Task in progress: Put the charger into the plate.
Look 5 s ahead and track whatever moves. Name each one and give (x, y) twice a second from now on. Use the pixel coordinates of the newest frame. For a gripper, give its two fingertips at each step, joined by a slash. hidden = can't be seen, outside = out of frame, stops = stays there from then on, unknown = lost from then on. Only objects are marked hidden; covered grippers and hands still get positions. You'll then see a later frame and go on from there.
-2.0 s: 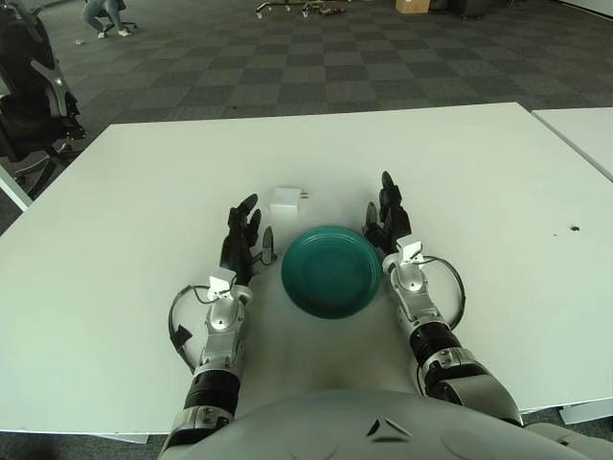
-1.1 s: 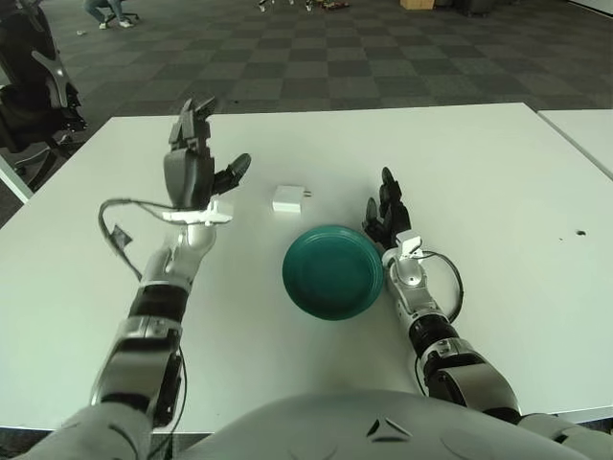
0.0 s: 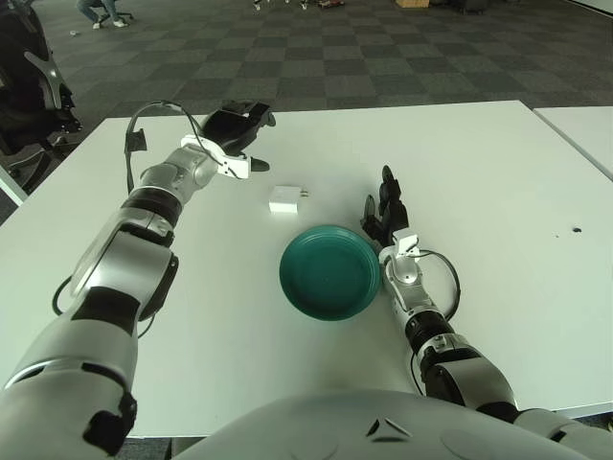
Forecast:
left gripper: (268, 167)/(273, 123) (280, 184)/(284, 148) (290, 194)/(293, 163) (299, 200)/(301, 173) (304, 207)/(305, 182) (304, 213)/(303, 186) (303, 219)/(300, 191) (299, 220)/(298, 194) (293, 217)/(297, 196) (286, 214)/(295, 198) (283, 211)/(294, 197)
right gripper: (370, 195)/(386, 166) (370, 195)/(387, 166) (370, 195)/(387, 166) (370, 195)/(387, 166) (371, 196)/(387, 166) (371, 196)/(386, 166) (371, 196)/(385, 167) (381, 196)/(394, 167) (397, 195)/(411, 168) (414, 194)/(428, 168) (423, 194)/(436, 169)

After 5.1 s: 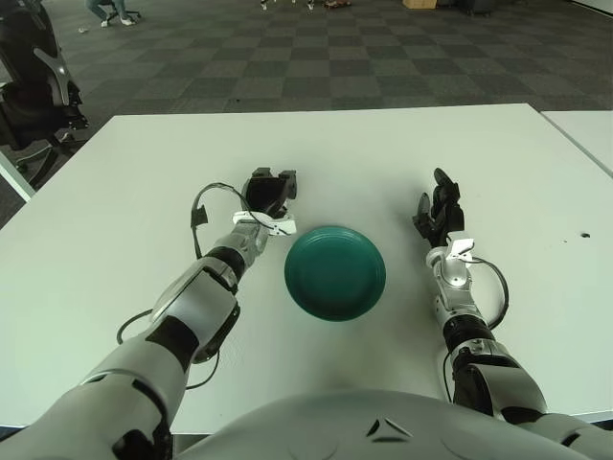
white charger: hidden (272, 191) (278, 170) (301, 163) (314, 184) (318, 216) (320, 236) (321, 238) (349, 251) (343, 258) (333, 263)
left gripper: (283, 211)/(293, 196) (279, 205)/(290, 187) (289, 183)/(301, 166) (312, 182)/(327, 169) (320, 206)/(340, 196) (321, 238)/(345, 230) (322, 257)/(351, 250) (323, 258)/(359, 248) (325, 264)/(379, 219) (324, 277)/(383, 213) (321, 269)/(373, 195)
right gripper: (424, 194)/(438, 169) (425, 194)/(439, 169) (424, 193)/(437, 168) (421, 191)/(434, 166) (418, 191)/(432, 166) (415, 190)/(428, 166) (412, 190)/(425, 166) (411, 190)/(424, 165) (409, 191)/(421, 164) stops

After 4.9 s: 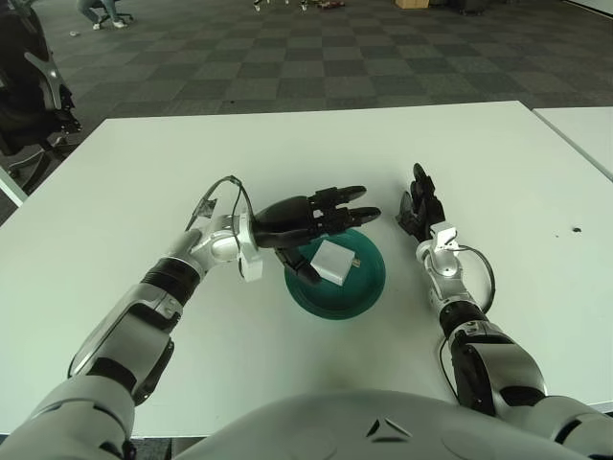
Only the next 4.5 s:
left gripper: (319, 281)/(379, 212) (328, 220)/(347, 126) (262, 192)/(240, 120) (239, 217)/(212, 189) (247, 218)/(211, 188) (257, 218)/(222, 180) (256, 214)/(227, 169) (252, 212)/(227, 167) (253, 211)/(234, 175) (256, 210)/(245, 188)
right gripper: (405, 192)/(417, 164) (407, 187)/(419, 160) (409, 187)/(422, 162) (407, 188)/(422, 163) (398, 191)/(412, 163) (394, 191)/(400, 159) (385, 194)/(391, 156) (384, 196)/(393, 153) (387, 195)/(395, 158) (392, 193)/(397, 168)

